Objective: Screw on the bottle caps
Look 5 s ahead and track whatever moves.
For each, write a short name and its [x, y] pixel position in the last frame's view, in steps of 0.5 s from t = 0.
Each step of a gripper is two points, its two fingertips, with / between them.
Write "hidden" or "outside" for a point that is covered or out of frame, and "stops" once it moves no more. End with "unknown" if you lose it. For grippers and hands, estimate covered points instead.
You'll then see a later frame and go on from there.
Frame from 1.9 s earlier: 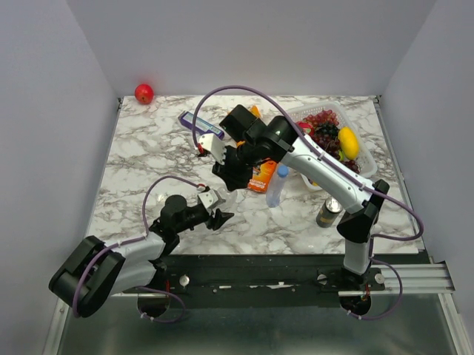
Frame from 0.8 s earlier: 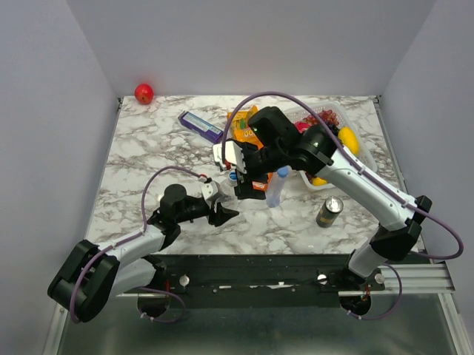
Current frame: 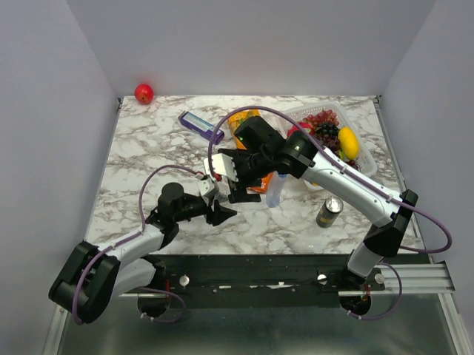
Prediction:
clear plastic bottle with blue cap: [224, 192] [221, 185] [221, 188] [221, 189] [221, 186] [223, 184] [223, 183] [223, 183] [224, 183] [226, 181] [228, 186]
robot's left gripper: [232, 198]/[237, 210] [227, 191]/[234, 203] [230, 195]/[235, 207] [230, 197]/[236, 210] [227, 192]/[233, 203] [228, 195]/[234, 206] [232, 195]/[237, 207] [231, 195]/[237, 207] [231, 193]/[235, 204] [228, 192]/[232, 204] [223, 195]/[226, 209]
robot's right gripper: [236, 201]/[229, 172] [254, 201]/[253, 174] [232, 194]/[224, 165] [229, 198]/[220, 169] [240, 200]/[233, 172] [235, 177]/[235, 147] [228, 193]/[219, 163] [231, 195]/[223, 166] [242, 194]/[237, 165] [252, 188]/[251, 160] [258, 198]/[248, 172]

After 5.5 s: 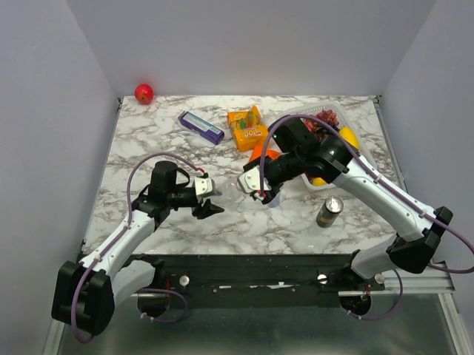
clear plastic bottle with blue cap: [230, 192] [230, 192] [223, 184] [221, 180] [221, 175] [219, 169] [218, 163] [224, 176] [227, 184] stops
robot's left gripper: [223, 194]/[225, 209] [223, 195]/[225, 210] [219, 187]/[224, 201] [215, 186]/[223, 199] [218, 184]/[225, 196] [221, 179]/[229, 189] [214, 176]/[229, 192] [181, 175]/[202, 190] stops
robot's right gripper: [250, 195]/[240, 178] [246, 193]/[240, 183] [235, 177]/[233, 169] [229, 170]/[231, 165] [225, 155]/[232, 141] [220, 155]/[225, 143] [219, 153]/[220, 147] [224, 169]/[225, 161] [224, 174]/[225, 166] [224, 175]/[226, 164] [224, 178]/[226, 161]

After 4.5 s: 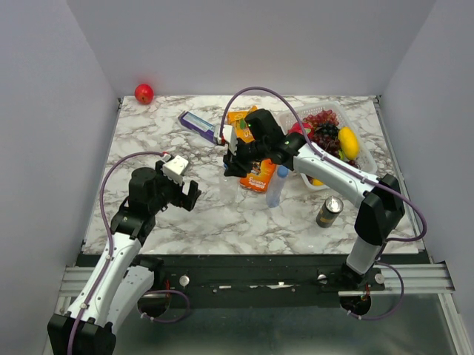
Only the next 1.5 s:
robot's left gripper: [180, 177]/[201, 190] [180, 177]/[201, 190] [180, 176]/[201, 188] [178, 169]/[200, 179]
robot's right gripper: [224, 175]/[226, 164] [224, 178]/[226, 161] [225, 171]/[230, 145] [246, 145]/[265, 123]

